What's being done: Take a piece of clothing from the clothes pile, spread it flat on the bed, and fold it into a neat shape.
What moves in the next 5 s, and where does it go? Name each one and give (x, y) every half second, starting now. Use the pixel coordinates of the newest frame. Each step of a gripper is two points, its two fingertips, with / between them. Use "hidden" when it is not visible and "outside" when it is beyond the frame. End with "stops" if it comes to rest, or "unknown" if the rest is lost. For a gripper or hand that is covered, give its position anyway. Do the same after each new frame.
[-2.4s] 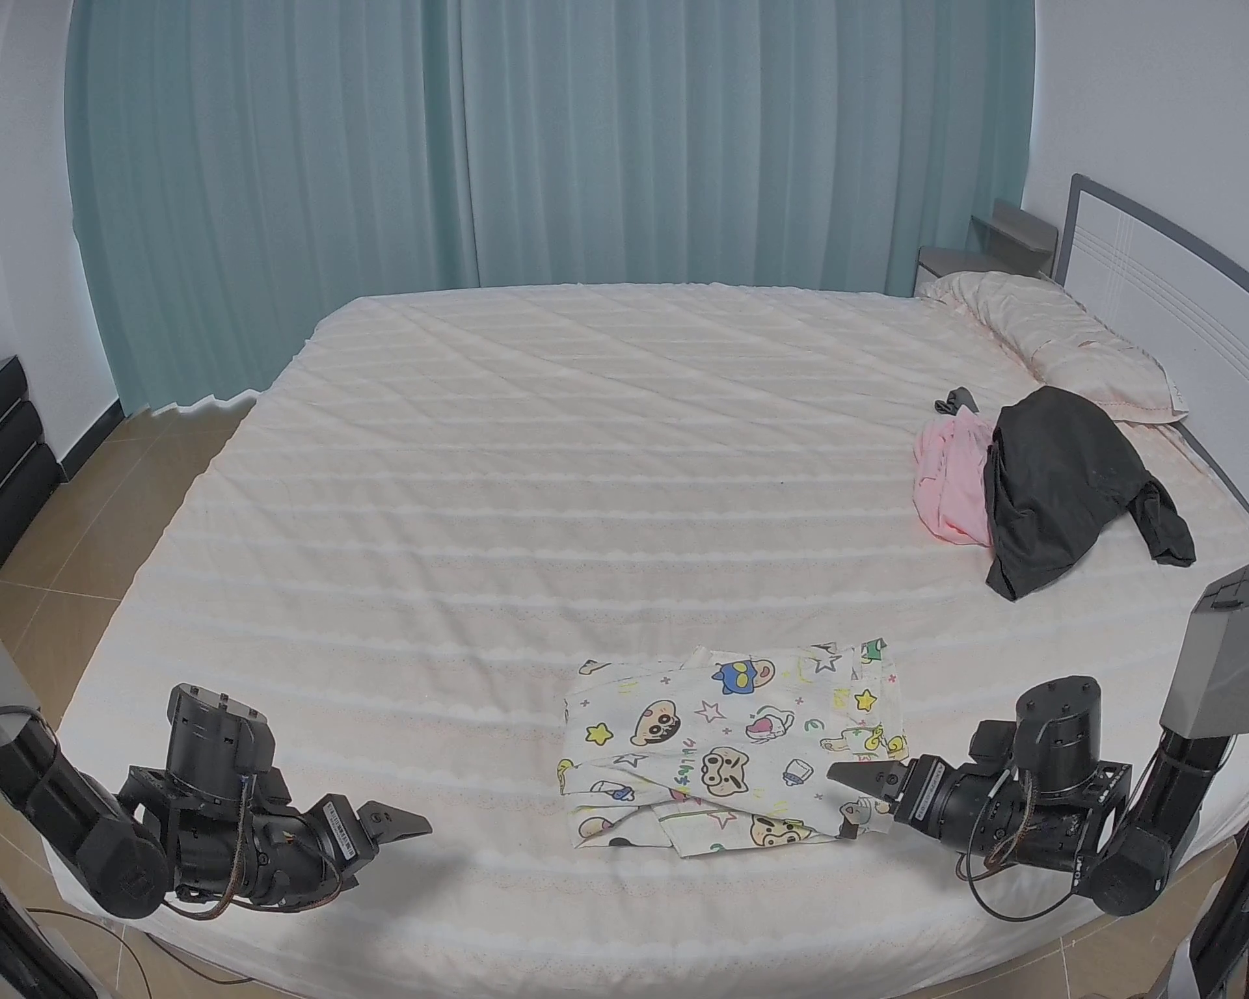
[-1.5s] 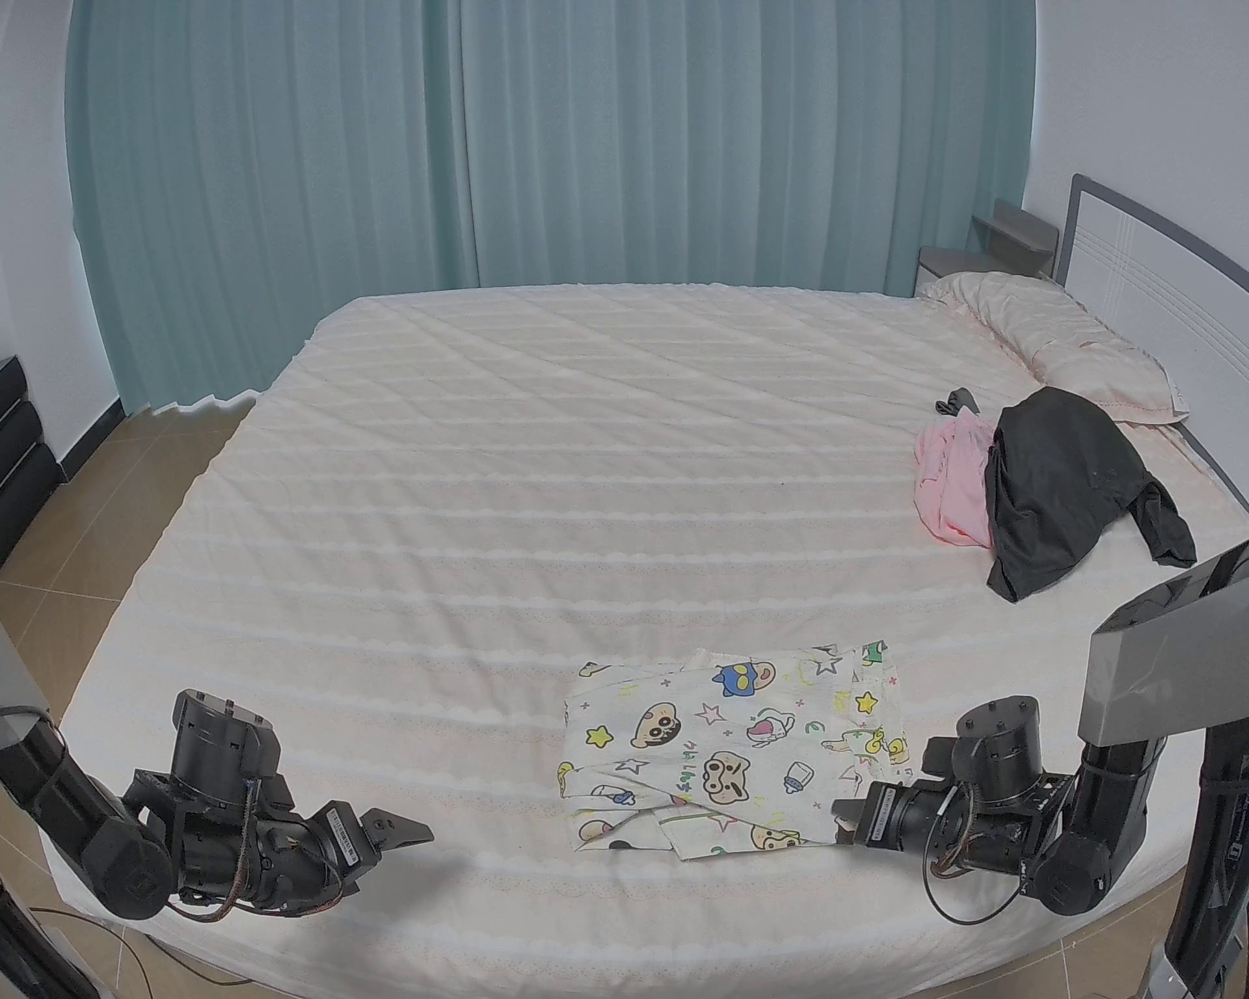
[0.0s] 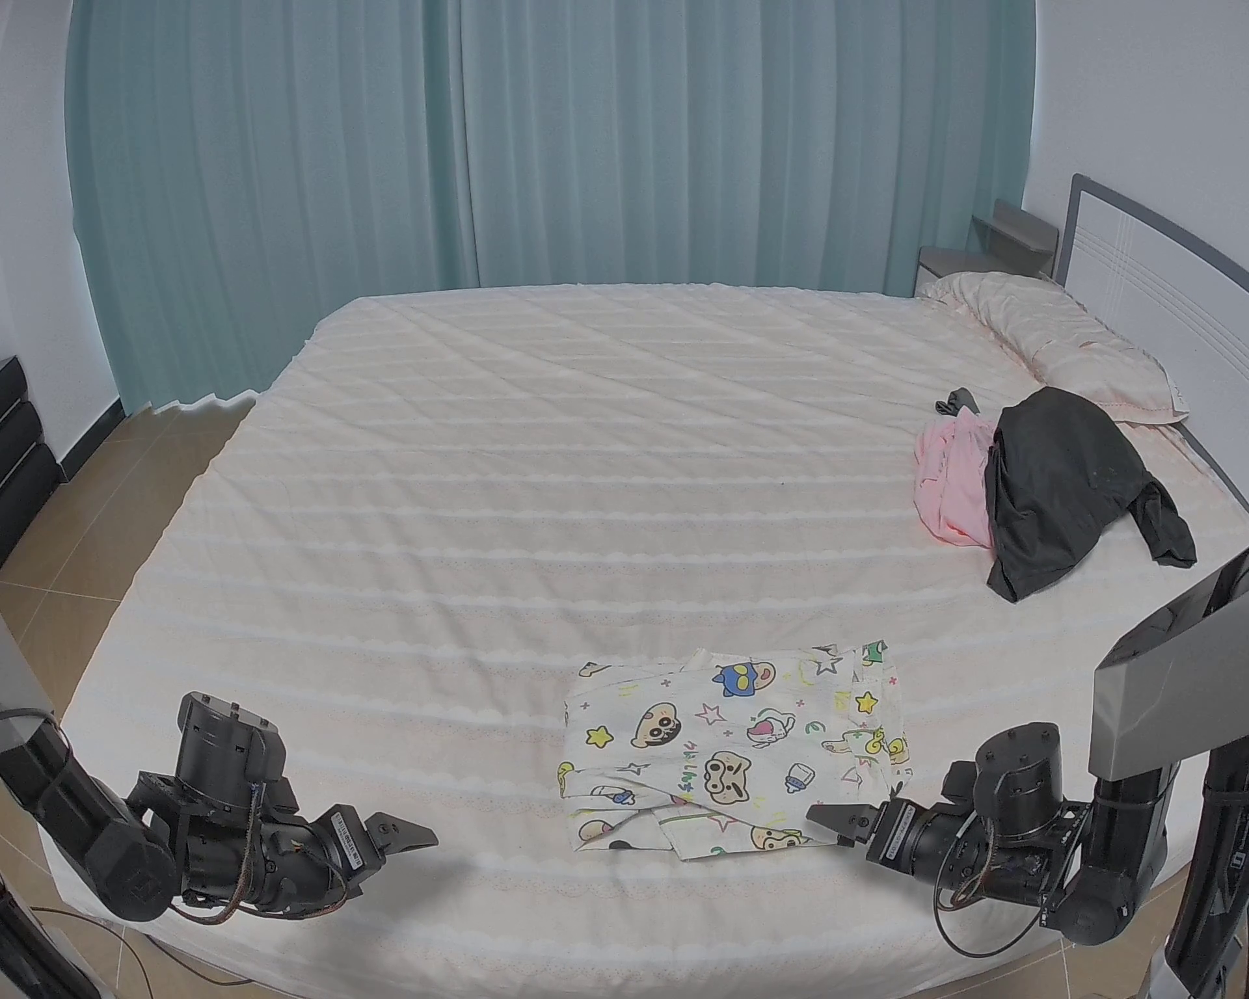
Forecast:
robot's right gripper: (814, 809)/(878, 838) (795, 820)/(858, 852) (795, 797)/(857, 832) (795, 781)/(856, 818) (841, 809)/(843, 810) (883, 779)/(885, 780) (907, 755)/(910, 756) (904, 789)/(925, 797) (877, 697)/(938, 728) (815, 652)/(879, 686) (811, 657)/(853, 679)

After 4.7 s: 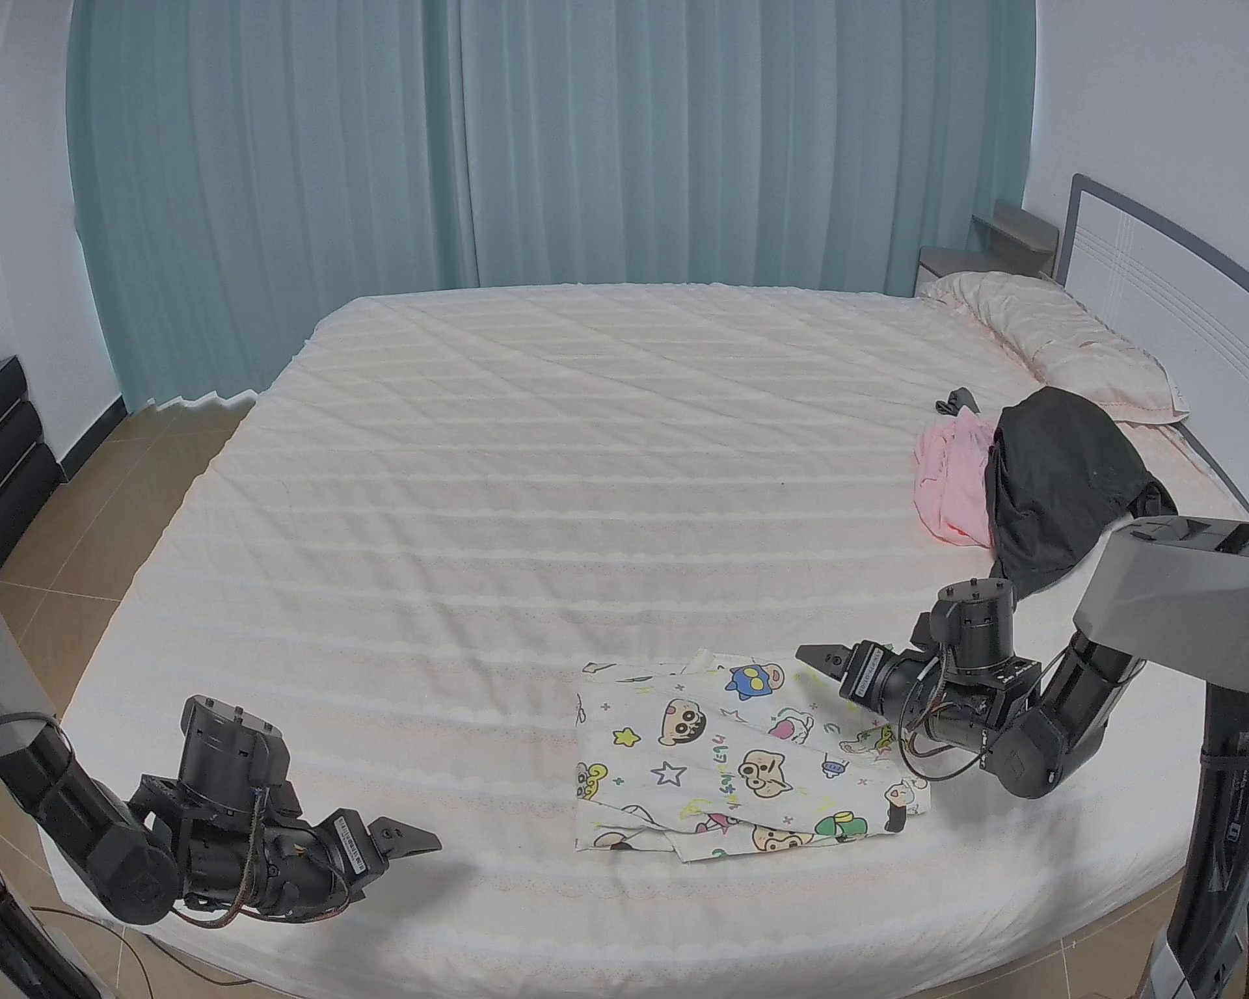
robot's right gripper: (804, 651)/(868, 685) (840, 664)/(844, 667) (866, 632)/(868, 634) (865, 618)/(869, 621) (862, 620)/(920, 660) (846, 734)/(913, 766) (849, 773)/(919, 799) (838, 793)/(907, 821) (835, 796)/(900, 838) (862, 803)/(881, 815) (888, 802)/(891, 804)

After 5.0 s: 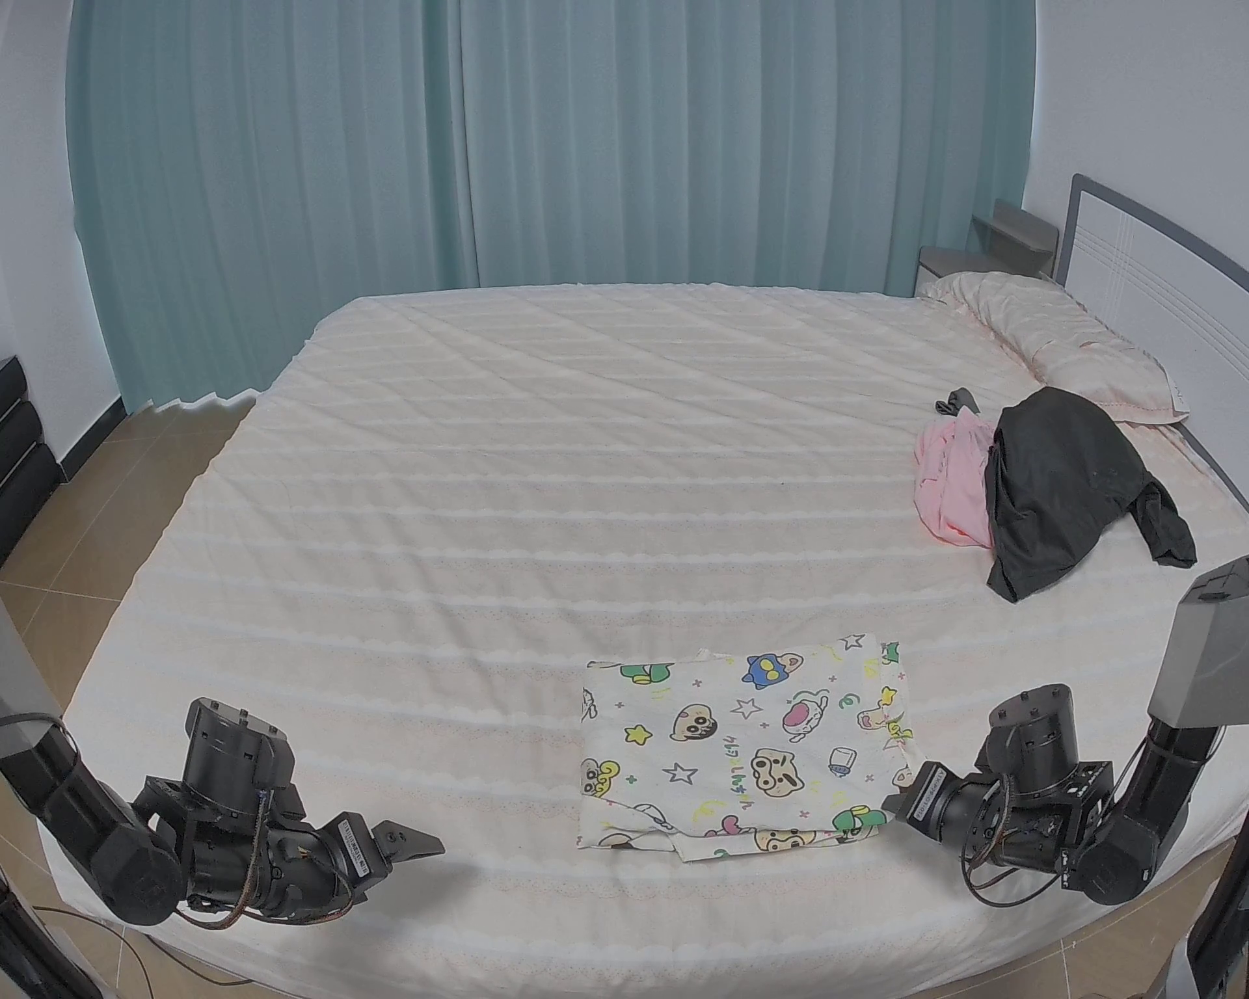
robot's left gripper: (365, 895)/(440, 849) (366, 896)/(441, 851) (369, 895)/(445, 850) (437, 782)/(517, 735) (532, 733)/(615, 710) (593, 753)/(675, 736) (642, 749)/(650, 746) (636, 751)/(643, 749) stops
robot's right gripper: (888, 802)/(891, 804) (908, 800)/(911, 802) (880, 785)/(945, 817) (885, 740)/(950, 776) (863, 738)/(928, 769) (828, 732)/(889, 759) (830, 750)/(835, 753) (839, 744)/(845, 748) (847, 733)/(852, 737) (853, 723)/(858, 727) (860, 712)/(865, 716)

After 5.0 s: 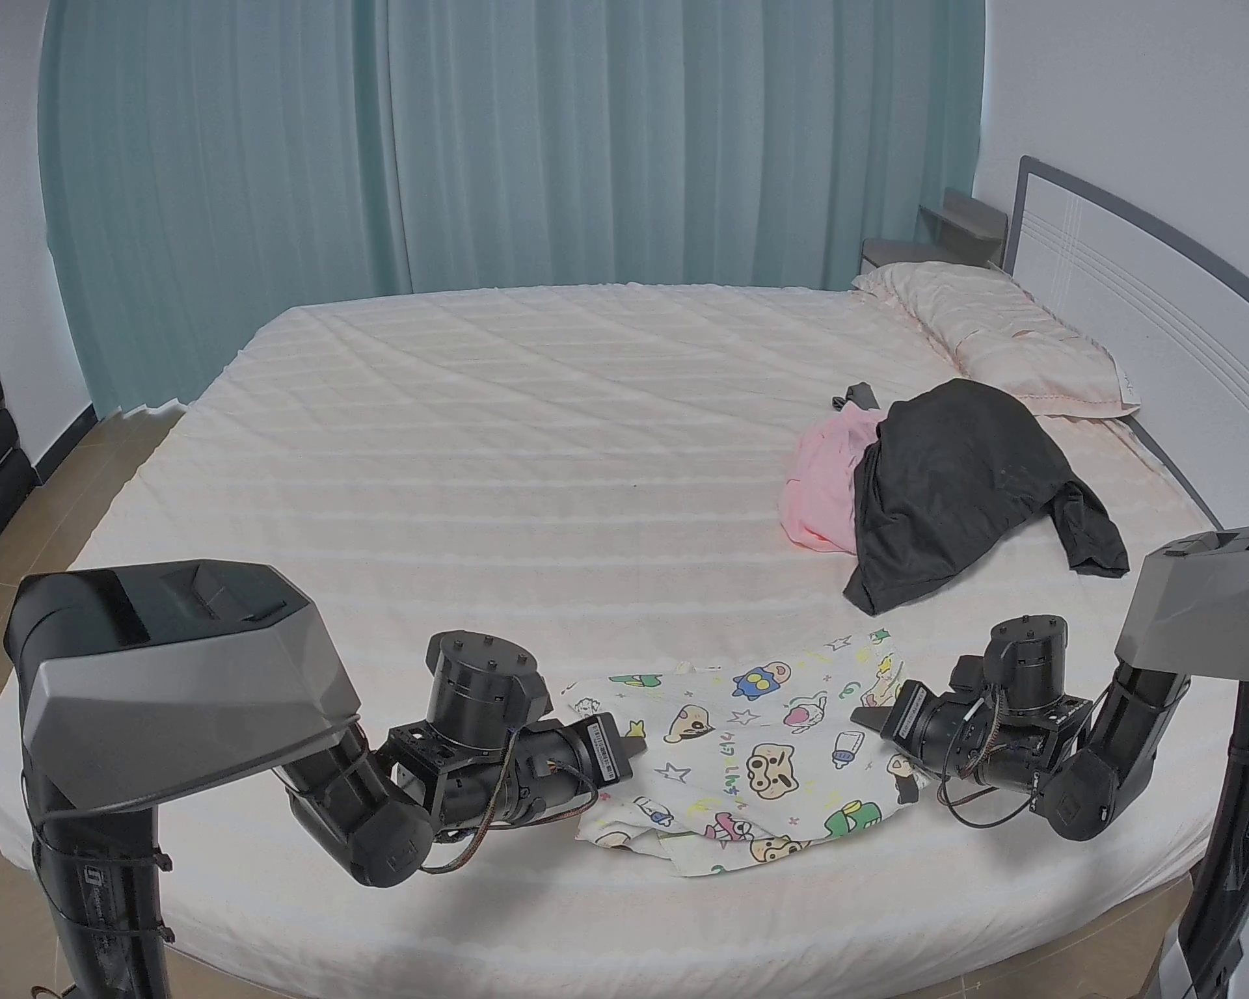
white cartoon-print shirt: (744, 753) (742, 756) (737, 769) (734, 778) stops
robot's left gripper: (632, 745)/(638, 742) (631, 747)/(638, 744) (604, 772)/(631, 762) (533, 781)/(619, 763) (536, 747)/(618, 715) (552, 726)/(631, 678) (606, 753)/(683, 697) (605, 789)/(687, 751) (592, 757)/(672, 713) (556, 722)/(630, 671) (557, 724)/(630, 674)
robot's right gripper: (860, 712)/(865, 716) (863, 709)/(868, 714) (859, 722)/(877, 735) (872, 766)/(935, 782) (886, 820)/(907, 821) (906, 831)/(923, 830) (886, 816)/(949, 816) (902, 732)/(960, 745) (855, 638)/(912, 666) (794, 642)/(855, 667) (812, 660)/(833, 668)

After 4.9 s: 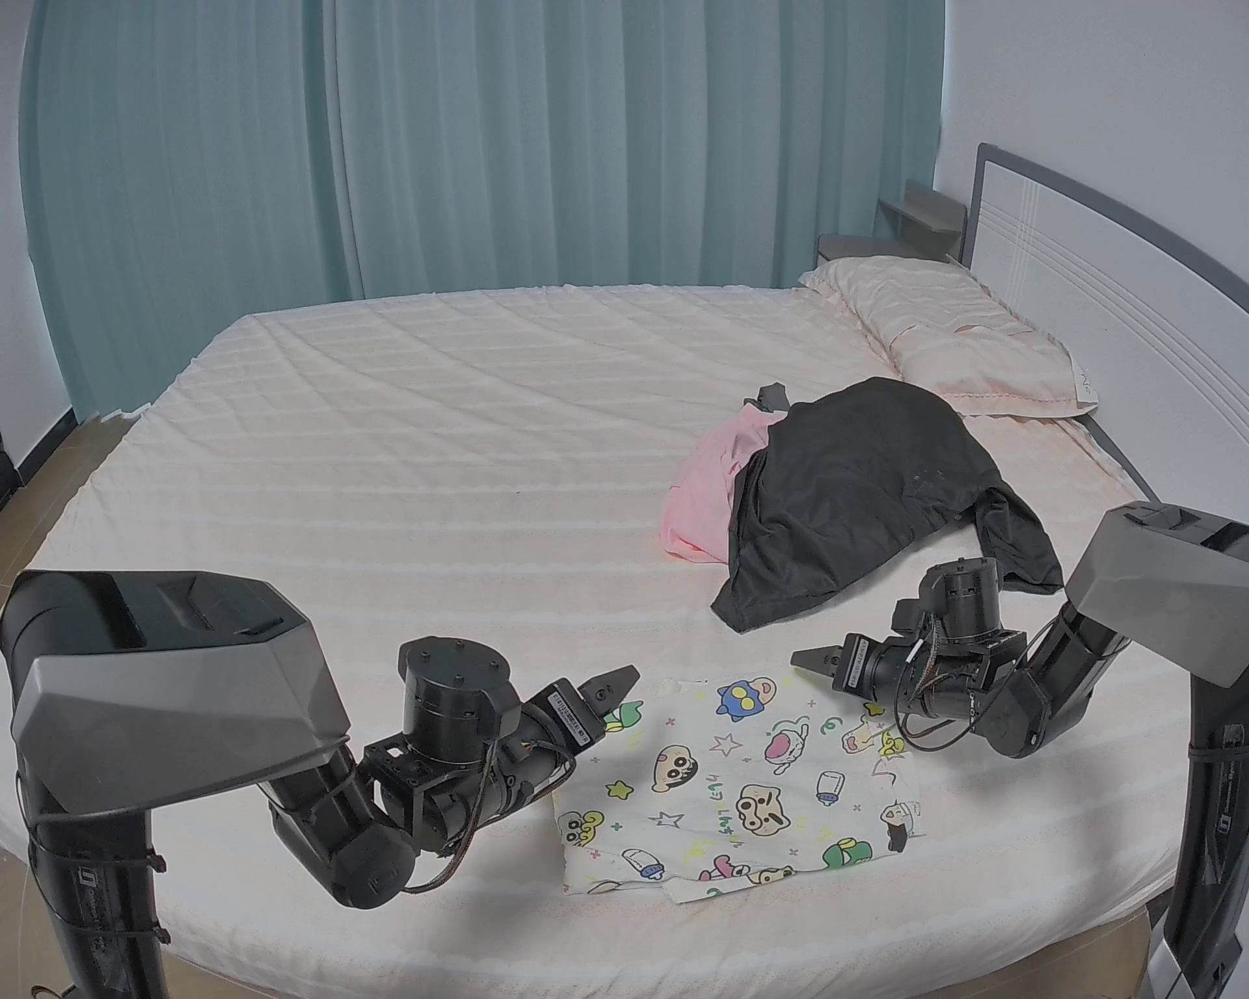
robot's left gripper: (556, 724)/(630, 674) (557, 725)/(630, 676) (557, 726)/(630, 676) (519, 682)/(596, 637) (342, 620)/(426, 571) (122, 652)/(202, 605) outside/(38, 700) outside outside (3, 811)/(82, 830) (38, 813)/(127, 862)
robot's right gripper: (795, 657)/(841, 675) (843, 645)/(846, 646) (843, 633)/(860, 641) (885, 580)/(943, 617) (1039, 578)/(1092, 605) (1136, 696)/(1180, 697) (1147, 854)/(1196, 817) (1168, 851)/(1231, 801) (1154, 866)/(1226, 797) (1164, 855)/(1237, 796) (1133, 898)/(1206, 813)

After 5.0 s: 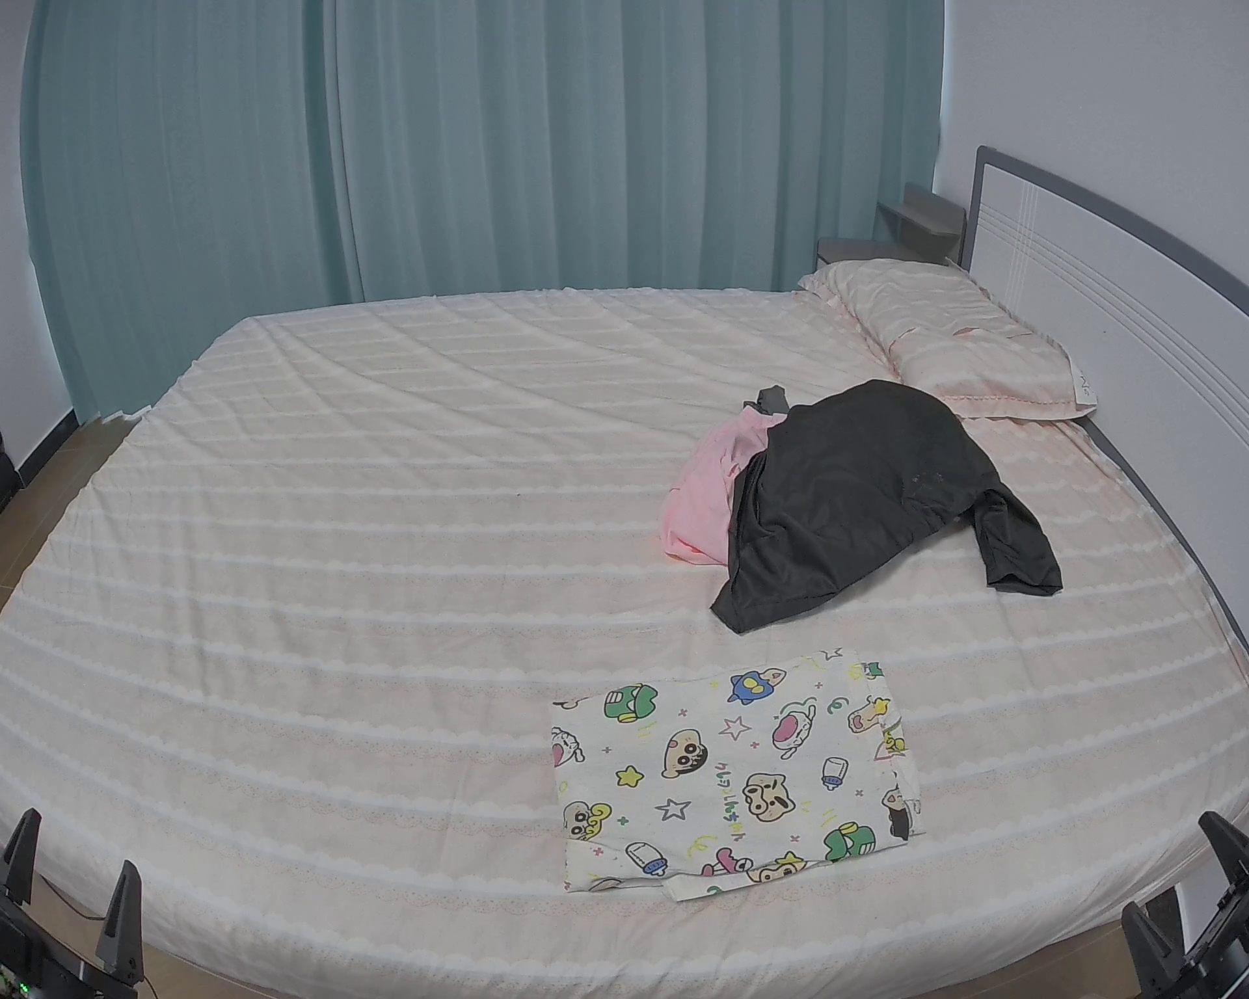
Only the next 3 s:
robot's left gripper: (38, 813)/(127, 862) (32, 813)/(121, 856) (5, 812)/(88, 835) (19, 815)/(101, 842) (60, 826)/(151, 882) (56, 832)/(141, 873) (55, 831)/(142, 874)
robot's right gripper: (1133, 898)/(1206, 813) (1171, 846)/(1241, 794) (1172, 843)/(1244, 789) (1170, 845)/(1237, 797) stops

